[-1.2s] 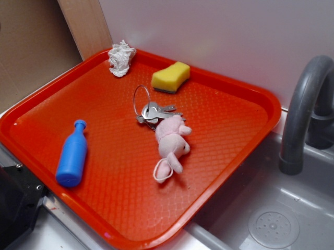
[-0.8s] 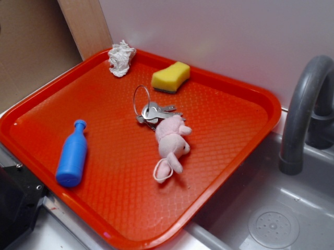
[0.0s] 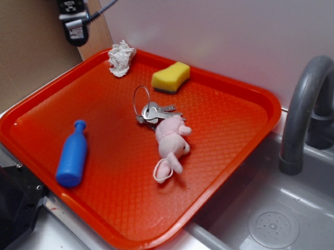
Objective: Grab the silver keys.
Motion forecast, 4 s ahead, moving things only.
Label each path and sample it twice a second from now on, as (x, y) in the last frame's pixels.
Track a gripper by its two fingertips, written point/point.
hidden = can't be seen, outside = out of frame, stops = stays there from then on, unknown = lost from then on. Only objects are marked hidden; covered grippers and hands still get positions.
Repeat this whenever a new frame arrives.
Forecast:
robot's right gripper: (84, 29)/(84, 43) (138, 42)/(120, 60) (162, 70)/(133, 91) (164, 86)/(137, 105) (162, 92)/(141, 106) (156, 100)/(145, 107) (153, 101)/(146, 106) (153, 100)/(145, 105) (146, 96)/(138, 101)

